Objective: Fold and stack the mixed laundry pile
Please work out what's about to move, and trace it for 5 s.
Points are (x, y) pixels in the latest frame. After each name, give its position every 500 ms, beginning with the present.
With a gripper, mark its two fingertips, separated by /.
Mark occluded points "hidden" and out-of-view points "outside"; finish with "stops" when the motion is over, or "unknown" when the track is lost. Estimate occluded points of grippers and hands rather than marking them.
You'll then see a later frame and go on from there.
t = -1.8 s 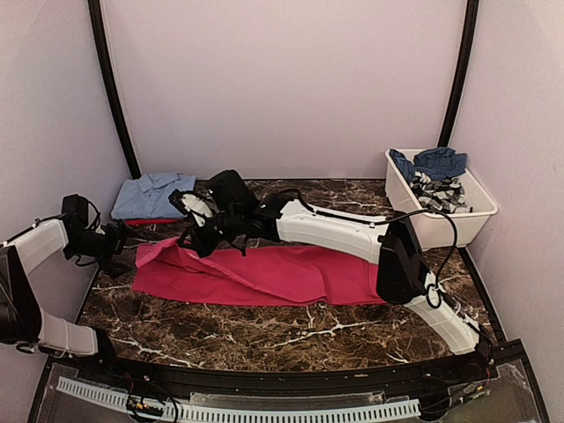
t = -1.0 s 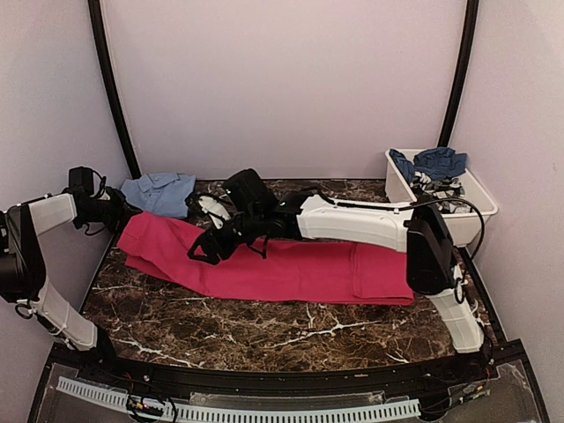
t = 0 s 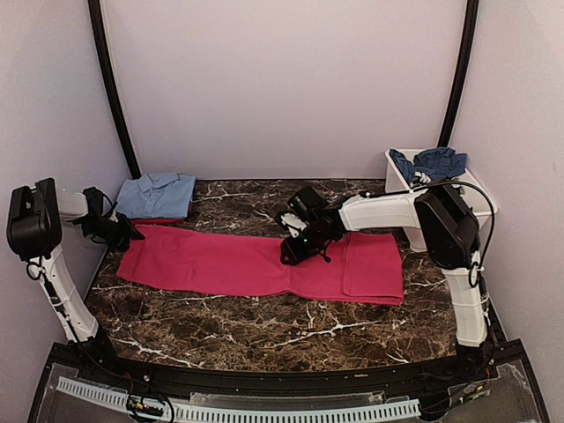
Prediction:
pink-red trousers: (264, 266) (270, 272) (277, 274) stops
robot's left gripper: (140, 245)/(145, 238) (136, 243)/(142, 235) (144, 263)/(148, 258) (140, 225)/(141, 224) (148, 243)/(154, 235) (118, 248)/(134, 226) (122, 278)/(134, 255) (136, 280)/(140, 273) (136, 232)/(136, 232) (146, 199)/(146, 198) (154, 251)/(154, 250)
robot's right gripper: (284, 262)/(296, 257) (300, 271)/(311, 266) (307, 270)/(317, 266) (309, 269)/(319, 265) (320, 272)/(335, 266) (252, 268)/(266, 255) (223, 288)/(234, 272) (259, 307)/(272, 287) (268, 298)/(280, 279) (281, 269)/(281, 268) (280, 285)/(281, 285)

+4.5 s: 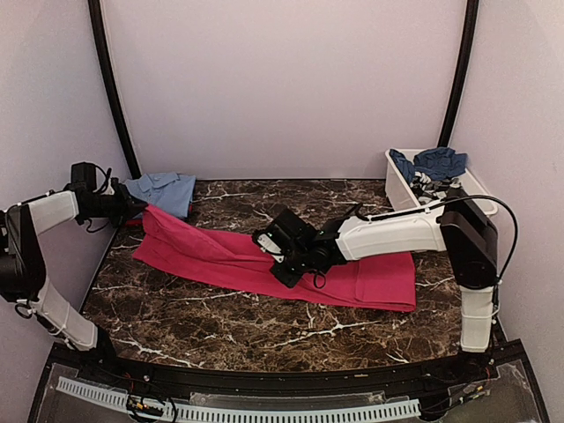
pink-red trousers: (276, 266) (278, 271) (280, 275) (282, 278) (282, 278) (281, 280) (279, 282) (279, 282) (279, 282) (279, 282) (279, 272)
robot's left gripper: (146, 206)/(147, 205) (152, 255)/(153, 254) (130, 272)/(142, 249) (141, 211)/(163, 198) (191, 218)/(203, 225) (207, 240)/(215, 252) (233, 239)/(236, 251) (248, 253)/(249, 265) (247, 262)/(247, 269) (246, 262)/(246, 263) (246, 217)/(246, 218)
robot's right gripper: (281, 269)/(281, 268) (281, 290)/(282, 289) (296, 322)/(308, 304) (281, 239)/(297, 226) (279, 264)/(286, 257) (282, 288)/(283, 288) (283, 289)/(283, 289) (283, 288)/(284, 287) (300, 272)/(309, 262) (336, 294)/(342, 292) (338, 291)/(343, 289)

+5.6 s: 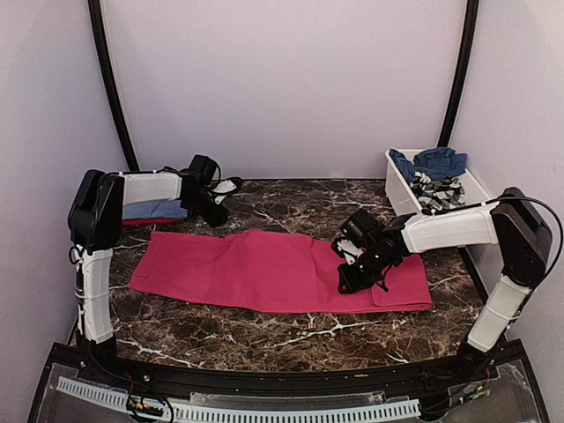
pink-red trousers: (281, 272) (281, 272) (281, 272) (274, 274) (271, 275) (271, 275) (271, 275) (266, 274) stops
robot's left gripper: (214, 209)/(225, 221) (153, 203)/(177, 192) (155, 262)/(180, 247) (137, 274)/(161, 255) (130, 242)/(159, 227) (129, 244)/(157, 229) (129, 245)/(158, 230) (132, 247)/(160, 231) stops
robot's right gripper: (340, 290)/(346, 288) (322, 265)/(333, 260) (326, 276)/(336, 273) (331, 276)/(341, 273) (346, 260)/(366, 256) (354, 280)/(371, 275) (367, 273)/(369, 273) (353, 237)/(355, 236) (353, 273)/(362, 270) (357, 266)/(365, 265) (358, 268)/(359, 268)

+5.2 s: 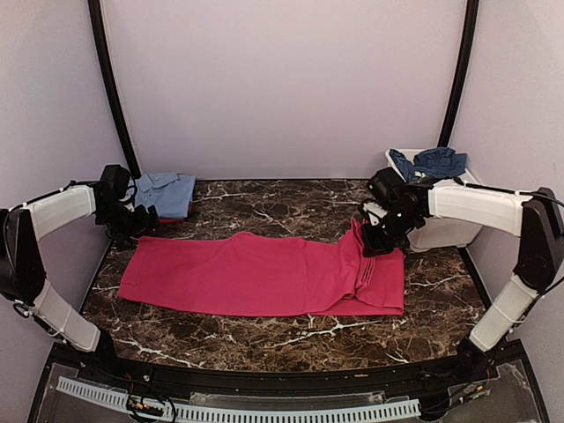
pink-red trousers: (266, 275) (276, 270) (285, 265) (284, 267) (265, 271) (274, 281) (299, 292) (290, 290) (286, 291) stops
robot's right gripper: (365, 254)/(366, 254) (421, 196)/(422, 196) (464, 189)/(465, 189) (388, 186)/(389, 186) (254, 235)/(255, 235) (262, 278)/(263, 278) (298, 275)/(300, 275) (238, 263)/(239, 263) (211, 277)/(213, 277) (196, 277)/(198, 278) (187, 285)/(200, 288)

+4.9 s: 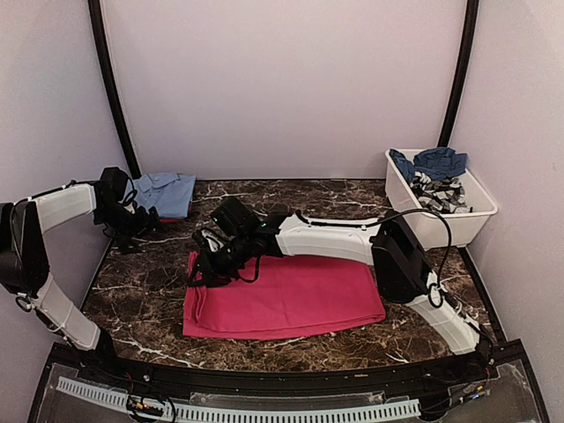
pink-red trousers: (282, 293) (280, 290) (281, 291) (282, 292) (282, 292) (282, 292) (283, 293) (283, 293) (276, 287) (271, 282) (271, 282)
robot's left gripper: (142, 250)/(166, 231) (162, 257)/(187, 239) (154, 246)/(180, 228) (156, 242)/(181, 223) (154, 241)/(180, 223) (148, 235)/(174, 217) (150, 234)/(175, 216) (210, 278)/(232, 274) (207, 276)/(229, 268) (187, 264)/(215, 253) (184, 262)/(212, 251)
robot's right gripper: (189, 286)/(198, 287) (226, 235)/(250, 242) (191, 249)/(210, 255) (274, 264)/(294, 266) (279, 282)/(281, 282) (192, 274)/(198, 274) (189, 294)/(211, 291) (333, 257)/(353, 262) (348, 279)/(367, 284) (348, 268)/(349, 268) (354, 267)/(369, 274)

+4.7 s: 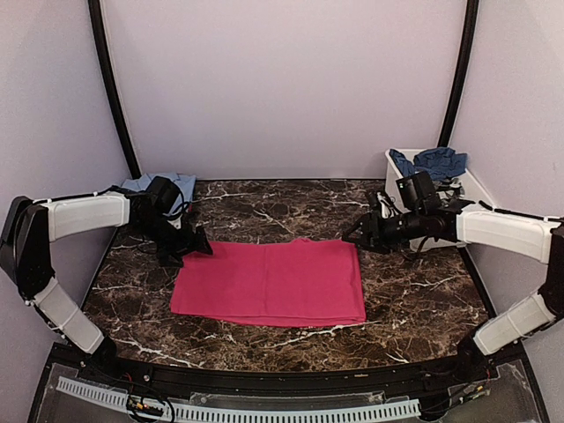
pink-red trousers: (271, 282) (271, 282) (291, 275) (309, 269) (296, 267) (283, 267) (270, 267) (266, 269) stops
robot's left gripper: (184, 265)/(212, 253) (184, 262)/(212, 251) (183, 262)/(211, 252) (181, 262)/(210, 251) (198, 269)/(220, 258) (221, 273)/(228, 269) (225, 272)/(227, 271) (226, 272)/(228, 271) (203, 268)/(210, 263) (188, 236)/(203, 223) (230, 277)/(242, 271)
robot's right gripper: (343, 240)/(355, 246) (356, 280)/(370, 286) (347, 281)/(348, 282) (378, 241)/(379, 241) (345, 226)/(346, 227) (296, 221)/(297, 221) (241, 243)/(242, 243) (227, 257)/(227, 257) (214, 253)/(222, 258) (210, 227)/(223, 237) (264, 216)/(272, 219)

